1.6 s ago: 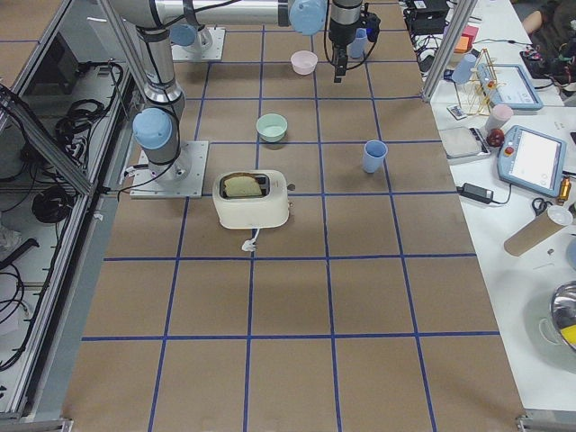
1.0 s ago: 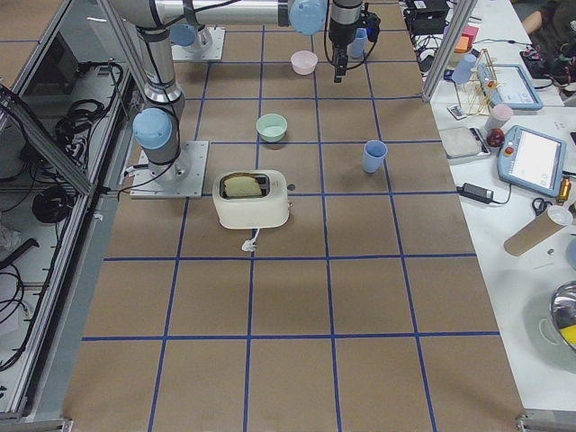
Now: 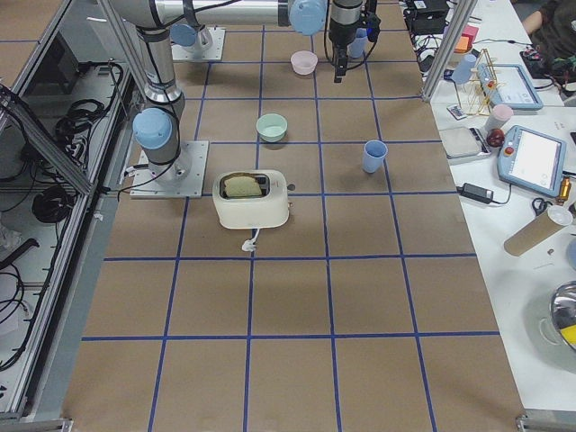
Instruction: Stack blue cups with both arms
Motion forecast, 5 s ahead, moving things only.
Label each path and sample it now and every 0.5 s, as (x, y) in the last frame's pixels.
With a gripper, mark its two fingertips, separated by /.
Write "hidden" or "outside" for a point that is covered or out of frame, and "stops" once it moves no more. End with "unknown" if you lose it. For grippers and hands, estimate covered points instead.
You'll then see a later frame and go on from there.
blue cup: (357, 43) (357, 43) (358, 43) (358, 44) (347, 63) (336, 83) stops
robot's left gripper: (368, 10)/(369, 22) (367, 27)/(369, 39) (361, 40)/(362, 45) (363, 41)/(363, 42) (350, 68)/(351, 68) (339, 82)/(339, 83) (333, 62)/(335, 72) (313, 5)/(314, 16) outside stops
robot's right gripper: (336, 63)/(337, 82) (336, 63)/(338, 82) (336, 63)/(337, 82) (336, 64)/(337, 82) (336, 64)/(337, 83) (336, 64)/(337, 83) (336, 64)/(337, 84) (347, 81)/(348, 101) (381, 132)/(382, 153) (385, 147)/(386, 167) (377, 148)/(378, 167)

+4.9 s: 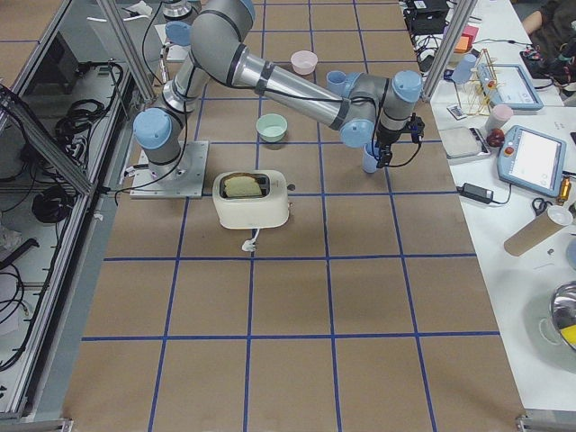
blue cup: (374, 156) (374, 153) (373, 151) (370, 120) (357, 90) (344, 64) (341, 63) (340, 66) (338, 69) (337, 73) (337, 77)
robot's right gripper: (378, 148)/(379, 167) (373, 150)/(374, 166) (374, 157)/(374, 158) (373, 126)/(373, 127) (358, 84)/(358, 85) (344, 65)/(344, 65) (341, 64)/(341, 65) (340, 67)/(340, 68) (339, 71)/(339, 73) (342, 70)/(341, 80) (354, 68)/(356, 82)

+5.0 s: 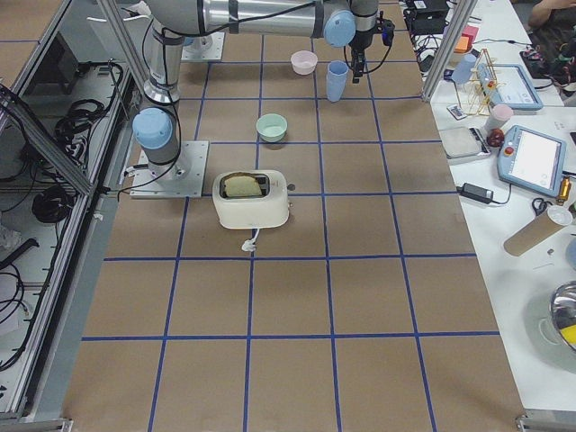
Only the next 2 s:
robot's right gripper: (354, 68)/(356, 82) (339, 51)/(343, 69) (329, 52)/(333, 70) (323, 54)/(328, 72) (323, 55)/(327, 73)

